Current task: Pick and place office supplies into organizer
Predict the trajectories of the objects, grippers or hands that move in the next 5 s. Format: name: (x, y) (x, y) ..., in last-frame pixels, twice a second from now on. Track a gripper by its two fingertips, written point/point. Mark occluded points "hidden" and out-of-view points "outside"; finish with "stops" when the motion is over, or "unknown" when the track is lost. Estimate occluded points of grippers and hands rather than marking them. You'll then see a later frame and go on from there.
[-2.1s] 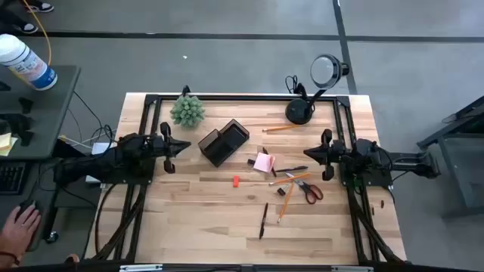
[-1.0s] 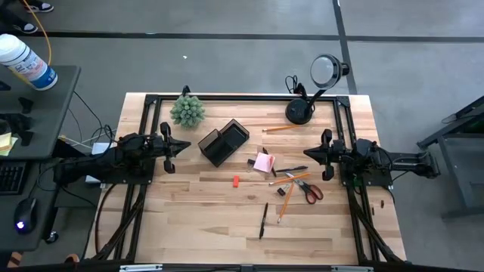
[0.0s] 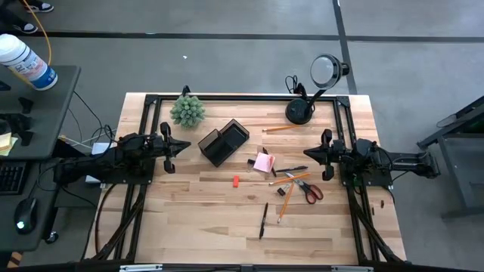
robot's left gripper: (191, 144)/(191, 144) (190, 140)/(190, 140) (189, 139)/(189, 139) (178, 125)/(178, 125) (169, 115)/(169, 115) (184, 118)/(184, 118) (196, 130)/(196, 130) stops
robot's right gripper: (303, 152)/(303, 152) (303, 153)/(303, 152) (304, 151)/(304, 151) (318, 128)/(318, 128) (321, 105)/(321, 105) (304, 120)/(305, 119) (292, 143)/(294, 135) (278, 160)/(283, 155) (258, 158)/(266, 152) (245, 159)/(253, 155) (260, 160)/(273, 159)

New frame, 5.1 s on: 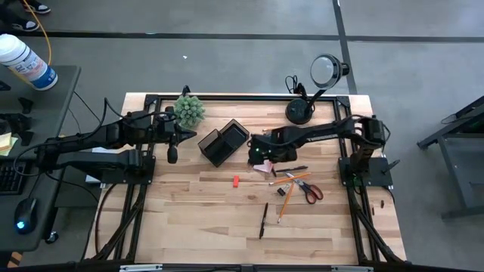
pink sticky note pad: (264, 162) (264, 162) (264, 163) (264, 163) (262, 160) (256, 152) (244, 138) (238, 133) (236, 133) (234, 133) (231, 133)
robot's right gripper: (260, 162)/(274, 161) (267, 160)/(281, 158) (268, 160)/(281, 159) (271, 159)/(275, 159) (271, 159)/(272, 159) (262, 151)/(262, 151) (250, 128)/(250, 128) (242, 127)/(243, 127) (240, 130)/(240, 130) stops

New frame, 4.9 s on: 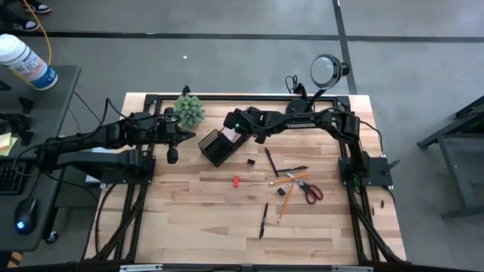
robot's right gripper: (237, 128)/(238, 128) (237, 129)/(238, 130) (236, 130)/(239, 132) (234, 130)/(240, 133) (231, 129)/(239, 133) (230, 135)/(239, 138) (230, 134)/(239, 138) (230, 133)/(239, 136) (231, 135)/(240, 138) (232, 134)/(241, 136) (243, 139)/(249, 138)

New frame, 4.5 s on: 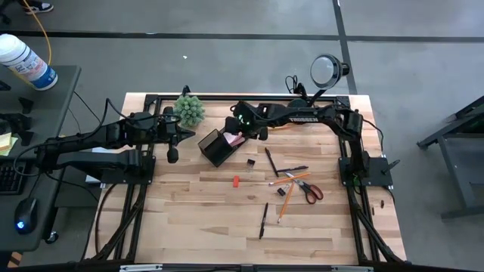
robot's right gripper: (232, 134)/(241, 136) (243, 139)/(249, 138) (295, 169)/(300, 161) (319, 184)/(321, 175) (310, 194)/(311, 187) (305, 186)/(301, 178) (301, 180)/(299, 173) stops

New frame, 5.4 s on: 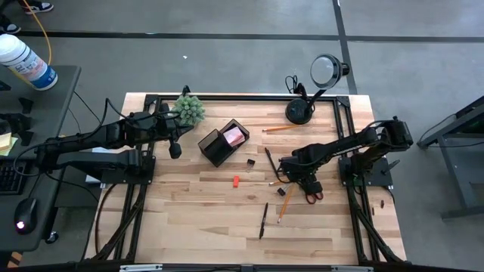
orange pencil: (290, 179) (290, 180) (289, 175) hidden (213, 120) (200, 117) (192, 116) stops
robot's left gripper: (194, 127)/(194, 127) (194, 127)/(194, 127) (194, 127)/(194, 127) (194, 127)/(194, 127) (192, 127)/(192, 127) (182, 124)/(182, 124) (181, 117)/(181, 117) (189, 113)/(192, 121) (191, 108)/(195, 118) (193, 113)/(193, 113) (192, 112)/(192, 113)
robot's right gripper: (305, 179)/(303, 174) (303, 177)/(303, 177) (301, 174)/(301, 174) (268, 158)/(268, 157) (227, 135)/(227, 135) (202, 131)/(202, 131) (196, 128)/(197, 128) stops

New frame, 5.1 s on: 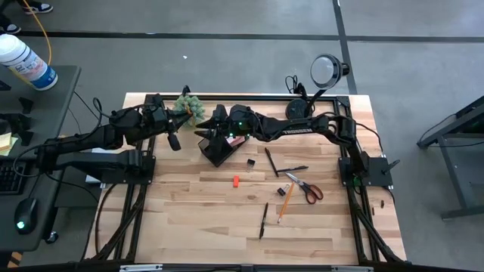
orange pencil: (190, 116) (190, 116) (199, 123) (208, 129) (213, 135) (215, 140) stops
robot's left gripper: (192, 112)/(193, 113) (193, 115)/(194, 115) (201, 122)/(202, 122) (212, 126)/(212, 126) (215, 131)/(215, 133) (214, 129)/(216, 134) (212, 130)/(213, 136) (213, 134)/(214, 140) (213, 136)/(214, 142) (213, 132)/(213, 137) (212, 129)/(213, 134)
robot's right gripper: (195, 131)/(196, 126) (217, 113)/(219, 105) (229, 97)/(233, 90) (229, 97)/(232, 90) (229, 97)/(232, 90) (232, 98)/(236, 92) (267, 131)/(269, 125) (279, 155)/(281, 149) (293, 176)/(294, 170) stops

